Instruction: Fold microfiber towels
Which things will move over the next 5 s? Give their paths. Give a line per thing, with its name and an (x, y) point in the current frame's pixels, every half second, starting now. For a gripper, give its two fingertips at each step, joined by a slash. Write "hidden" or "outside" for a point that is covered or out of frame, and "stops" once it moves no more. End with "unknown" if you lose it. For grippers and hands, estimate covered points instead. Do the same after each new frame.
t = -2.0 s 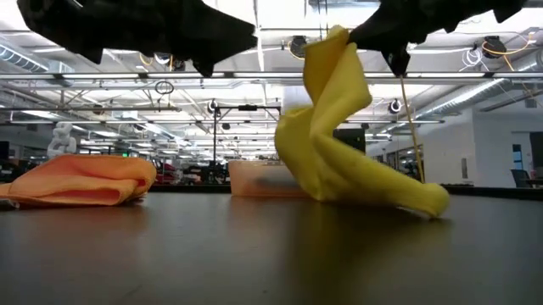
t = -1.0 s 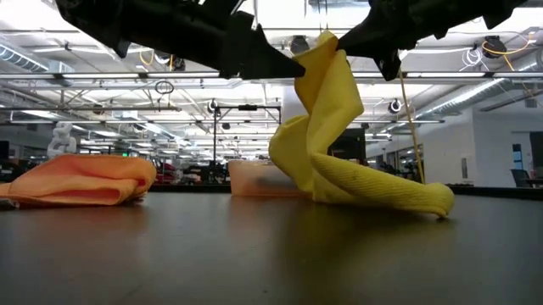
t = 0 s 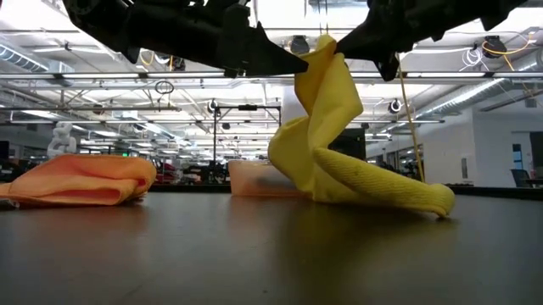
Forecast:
yellow microfiber towel: (338, 143) (338, 143) (336, 138) (261, 129) (239, 123) (235, 119) (233, 121) (230, 123) (234, 121) (248, 107) (282, 111)
left gripper: (308, 67)/(306, 63) (308, 66)/(306, 63) (292, 41)/(290, 37) outside outside outside outside outside outside outside outside
right gripper: (335, 46)/(335, 52) (335, 46)/(335, 52) (334, 43)/(335, 47) (340, 8)/(347, 11) (317, 39)/(322, 50) (289, 76)/(292, 95) (271, 69)/(282, 89) (253, 62)/(271, 82) (260, 98)/(265, 103) (293, 41)/(296, 45) outside

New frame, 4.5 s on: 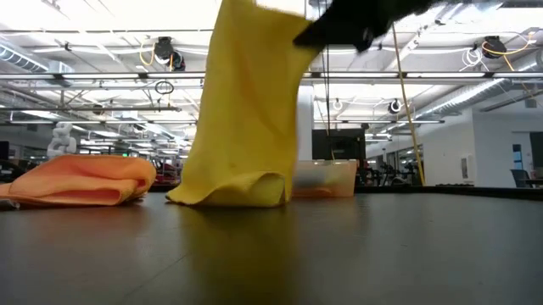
yellow microfiber towel: (248, 107) (282, 111) (316, 115) (345, 120) (350, 129) (356, 137) (363, 146) (363, 161) (373, 174) (380, 176) (381, 185)
left gripper: outside outside outside outside outside (248, 47)/(250, 43) (251, 74)/(254, 69) (251, 109)/(255, 105) (242, 148)/(246, 144) (235, 160)/(241, 156) (218, 157)/(234, 154)
right gripper: (293, 41)/(296, 45) outside outside outside outside (389, 31)/(392, 35) (391, 45)/(395, 50) (415, 88)/(420, 92) (440, 114)/(446, 118) (463, 113)/(476, 122) (458, 126)/(501, 148)

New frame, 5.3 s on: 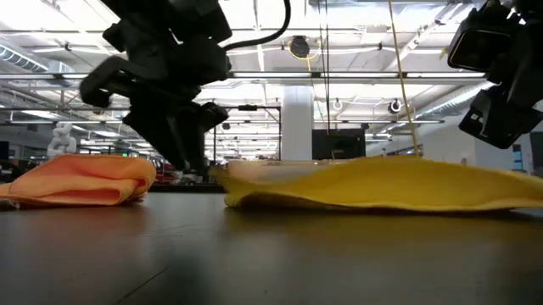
yellow microfiber towel: (382, 188) (382, 193) (382, 193) (387, 193) (388, 193) (389, 193) (389, 188) (388, 172) (385, 166) (385, 161) (383, 154)
left gripper: (182, 171)/(204, 175) (213, 164)/(225, 160) (226, 157)/(238, 153) (236, 149)/(248, 144) (253, 132)/(264, 128) (275, 114)/(284, 109) (306, 98)/(311, 90) (333, 105)/(338, 93) (367, 99)/(374, 89) (379, 93)/(384, 85) (379, 88)/(383, 81)
right gripper: (459, 127)/(502, 148) (435, 157)/(445, 160) (455, 183)/(467, 186) (445, 183)/(458, 186) (448, 185)/(459, 187) (439, 180)/(447, 183) (408, 158)/(413, 161) (389, 118)/(393, 122) (388, 104)/(392, 108) (387, 93)/(390, 98) (385, 80)/(389, 85)

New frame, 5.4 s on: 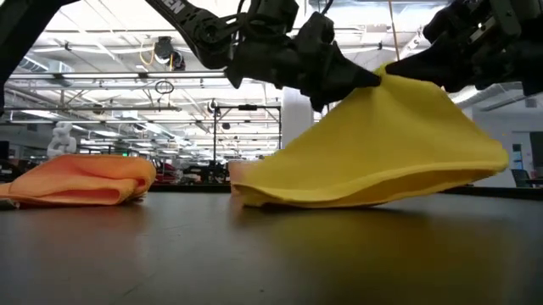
yellow microfiber towel: (381, 147) (384, 140) (384, 138) (388, 135) (356, 132) (349, 120) (344, 118) (328, 95) (308, 99) (292, 131) (276, 162)
left gripper: (378, 84)/(381, 78) (382, 62)/(385, 54) (380, 57)/(384, 49) (383, 64)/(385, 59) (359, 56)/(361, 51) (348, 44)/(350, 39) (342, 41)/(344, 36) outside outside outside (266, 107)/(270, 103)
right gripper: (384, 69)/(388, 74) (386, 59)/(389, 66) (384, 55)/(388, 62) (384, 50)/(387, 56) (404, 73)/(409, 79) (410, 108)/(415, 114) (404, 106)/(409, 111) outside outside outside (373, 108)/(378, 113)

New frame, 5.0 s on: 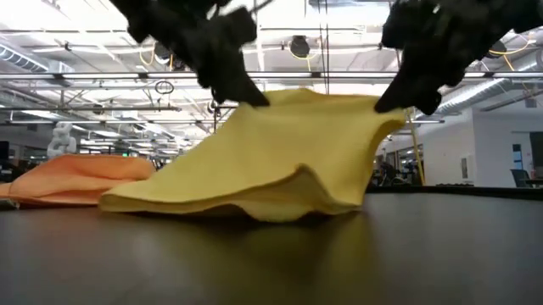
yellow microfiber towel: (276, 162) (278, 164) (271, 169) (262, 177) (254, 181) (243, 184) (232, 186) (229, 187) (229, 187) (228, 187) (224, 188)
left gripper: (266, 107)/(270, 103) (258, 125)/(263, 121) (241, 145)/(246, 141) (221, 164)/(226, 160) (201, 180)/(206, 176) (180, 174)/(191, 166) (166, 150)/(182, 137) (181, 115)/(187, 109) (193, 115)/(198, 109) (201, 120)/(206, 115) (195, 148)/(203, 144)
right gripper: (373, 108)/(378, 113) (348, 99)/(352, 104) (327, 106)/(332, 112) (320, 126)/(326, 133) (321, 135)/(328, 143) (322, 139)/(321, 153) (321, 134)/(310, 156) (316, 114)/(303, 137) (319, 114)/(308, 134) (297, 134)/(301, 149) (304, 149)/(309, 165)

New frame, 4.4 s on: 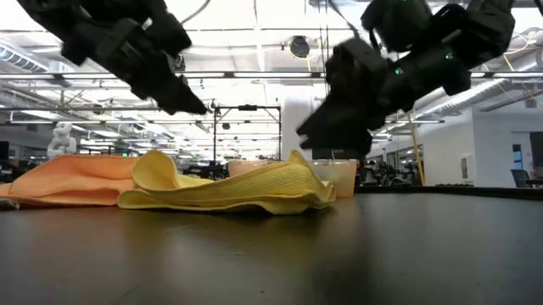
yellow microfiber towel: (229, 187) (225, 188) (221, 189) (219, 189) (223, 188) (234, 187) (275, 161) (291, 140) (294, 148) (294, 166) (294, 171)
left gripper: (202, 114)/(207, 109) (196, 142)/(203, 138) (190, 170)/(200, 167) (186, 185)/(200, 184) (188, 183)/(203, 182) (193, 182)/(205, 180) (250, 133)/(255, 129) (260, 115)/(264, 112) (259, 136)/(264, 133) (259, 158)/(264, 155) (253, 150)/(259, 146)
right gripper: (296, 130)/(300, 146) (303, 146)/(308, 162) (309, 162)/(316, 178) (314, 172)/(323, 190) (321, 177)/(331, 192) (335, 187)/(342, 192) (338, 125)/(343, 128) (333, 112)/(337, 116) (336, 133)/(341, 136) (333, 151)/(338, 157) (330, 138)/(334, 148)

